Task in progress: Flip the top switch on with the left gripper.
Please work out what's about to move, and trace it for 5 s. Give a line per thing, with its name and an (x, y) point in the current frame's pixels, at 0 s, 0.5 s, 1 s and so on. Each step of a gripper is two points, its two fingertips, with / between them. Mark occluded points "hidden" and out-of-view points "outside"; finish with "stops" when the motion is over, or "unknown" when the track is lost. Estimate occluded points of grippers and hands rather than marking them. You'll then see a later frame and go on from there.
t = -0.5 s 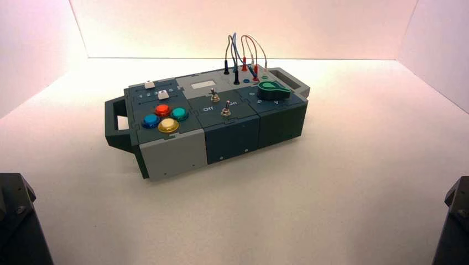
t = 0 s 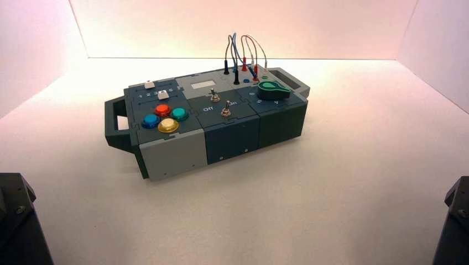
left gripper: outside outside outside outside outside (149, 33)/(153, 31) (162, 52)/(166, 51) (178, 76)/(181, 75) (190, 92)/(193, 91) (197, 95)/(200, 94) (204, 98)/(208, 97)
right gripper: outside outside (281, 62)/(284, 62) (281, 67)/(285, 67) (281, 73)/(285, 73) (281, 79)/(285, 79) stops

